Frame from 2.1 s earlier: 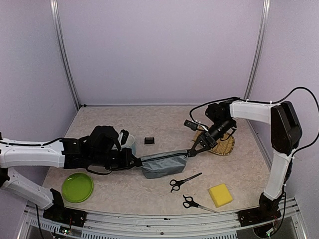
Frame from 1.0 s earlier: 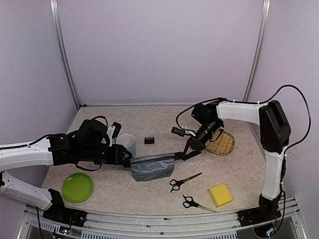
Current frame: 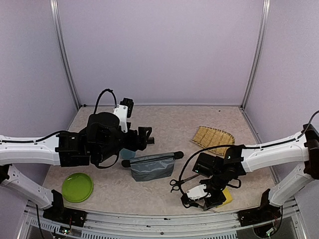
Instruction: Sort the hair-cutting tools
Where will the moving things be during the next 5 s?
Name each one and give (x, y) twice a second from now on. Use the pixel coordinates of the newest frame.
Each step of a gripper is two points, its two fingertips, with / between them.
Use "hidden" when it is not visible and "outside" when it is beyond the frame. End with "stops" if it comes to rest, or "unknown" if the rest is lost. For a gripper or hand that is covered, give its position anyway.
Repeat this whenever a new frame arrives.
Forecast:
black-handled pointed scissors: (197, 205) (198, 200) (199, 195) (196, 197) (195, 198) (195, 197) (194, 197) (194, 197) (194, 196) stops
yellow sponge: (220, 195) (222, 192) (226, 180) stops
robot's left gripper: (131, 125)/(151, 130) (129, 139)/(146, 144) (144, 155)/(159, 163) (139, 161)/(154, 169) (138, 164)/(153, 172) (137, 168)/(151, 176) (151, 185)/(163, 191) (155, 187)/(166, 192) (157, 189)/(167, 193) (159, 198)/(170, 201) (166, 201)/(175, 202)
robot's right gripper: (205, 210)/(200, 199) (200, 200)/(198, 192) (202, 196)/(202, 192) (198, 198)/(197, 196) (199, 201)/(198, 195) (198, 198)/(197, 196) (200, 200)/(199, 195) (202, 199)/(200, 193) (198, 196)/(198, 193) stops

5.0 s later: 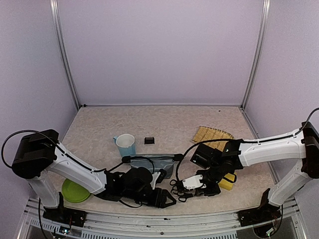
black-handled pointed scissors: (192, 195) (189, 200) (189, 205) (190, 206) (189, 205) (178, 192) (171, 183) (166, 176) (162, 150) stops
robot's left gripper: (166, 201)/(176, 202) (171, 202)/(178, 202) (177, 202)/(179, 201) (179, 201)/(180, 201) (179, 200)/(180, 200) (166, 182)/(166, 183) (160, 180)/(161, 181) (151, 171)/(157, 176) (119, 153)/(130, 153) (119, 160)/(128, 157) (126, 154)/(130, 152)
robot's right gripper: (197, 195)/(197, 194) (194, 199)/(194, 198) (194, 200)/(194, 199) (194, 199)/(193, 198) (196, 180)/(194, 171) (198, 187)/(194, 179) (194, 186)/(190, 178) (189, 179)/(189, 179) (186, 151)/(186, 150) stops

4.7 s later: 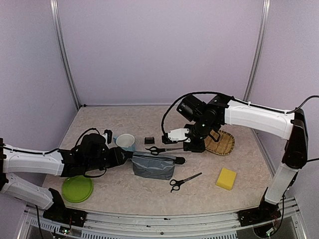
grey zippered pouch: (154, 166) (154, 166) (154, 165) (154, 165) (156, 164) (158, 166) (155, 170) (151, 174) (146, 177) (144, 179) (144, 179)
black-handled pointed scissors: (162, 150) (160, 152) (162, 155) (163, 156) (163, 156) (164, 157) hidden hidden hidden hidden hidden
robot's left gripper: (122, 157)/(129, 154) (128, 154)/(129, 153) (129, 154)/(129, 154) (122, 160)/(129, 157) (132, 152)/(135, 151) (135, 155)/(136, 155) (133, 165)/(133, 165) (128, 165)/(129, 165) (125, 177)/(125, 177) (110, 172)/(117, 168) (101, 145)/(110, 140)
robot's right gripper: (185, 150)/(185, 149) (183, 152)/(183, 152) (184, 156)/(184, 156) (185, 155)/(185, 154) (185, 154)/(185, 153) (183, 158)/(183, 158) (171, 166)/(171, 165) (174, 166)/(173, 155) (189, 165)/(190, 157) (163, 144)/(165, 135) (153, 141)/(155, 131)

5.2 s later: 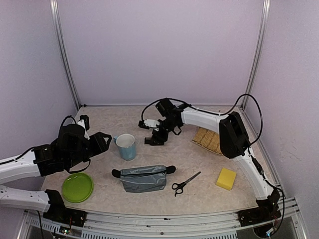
black clipper comb guard: (150, 141) (148, 139) (158, 147) (166, 155) (169, 158) (169, 158) (170, 158) (170, 158) (170, 156) (172, 155) (174, 161)
robot's left gripper: (101, 141)/(111, 137) (105, 140)/(114, 136) (108, 140)/(117, 137) (122, 137)/(132, 137) (132, 133)/(141, 137) (131, 132)/(139, 135) (132, 133)/(140, 136) (132, 134)/(141, 137) (134, 136)/(142, 141) (152, 144)/(157, 155) (169, 146)/(172, 155)
robot's right gripper: (151, 145)/(154, 134) (148, 143)/(150, 137) (160, 149)/(161, 145) (171, 155)/(173, 150) (172, 158)/(174, 148) (171, 160)/(171, 150) (173, 163)/(173, 154) (172, 164)/(173, 155) (173, 159)/(173, 154) (175, 157)/(176, 153) (179, 154)/(180, 150)

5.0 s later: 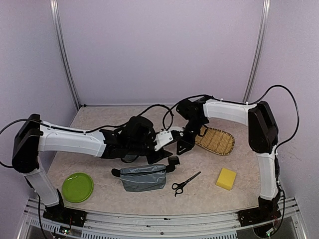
black-handled thinning scissors: (184, 184) (184, 184) (184, 184) (184, 184) (183, 182) (184, 182) (202, 197) (216, 211) (216, 211) (216, 211) (212, 212)
robot's left gripper: (168, 146)/(171, 155) (184, 141)/(188, 152) (174, 171)/(179, 177) (159, 148)/(168, 153) (136, 139)/(146, 141) (135, 137)/(145, 139) (145, 147)/(154, 148) (156, 155)/(164, 160) (213, 181)/(213, 194) (219, 203)/(215, 214) (215, 209)/(213, 215)
robot's right gripper: (178, 154)/(179, 150) (197, 154)/(199, 148) (204, 164)/(204, 156) (192, 180)/(189, 171) (184, 185)/(180, 177) (182, 184)/(181, 182) (186, 176)/(185, 175) (206, 176)/(204, 167) (227, 160)/(228, 151) (231, 157)/(233, 149) (232, 159)/(234, 150)

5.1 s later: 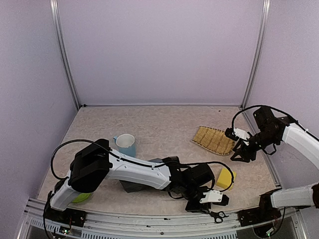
black-handled thinning scissors: (210, 213) (197, 200) (193, 196) (193, 196) (194, 197) (186, 193) (186, 191) (186, 191) (189, 191) (185, 177) (160, 158)
robot's left gripper: (208, 209)/(207, 214) (190, 198)/(191, 200) (184, 191)/(190, 200) (173, 177)/(181, 184) (167, 170)/(176, 176) (171, 173)/(180, 178) (176, 185)/(184, 190) (178, 189)/(185, 192) (185, 192)/(186, 193) (187, 183)/(188, 183) (154, 158)/(155, 158)
robot's right gripper: (232, 159)/(234, 150) (228, 163)/(230, 156) (214, 180)/(214, 176) (212, 197)/(209, 190) (209, 197)/(207, 193) (201, 197)/(201, 197) (200, 195)/(200, 194) (200, 195)/(199, 194) (201, 194)/(200, 194) (210, 183)/(208, 175) (190, 161)/(190, 152)

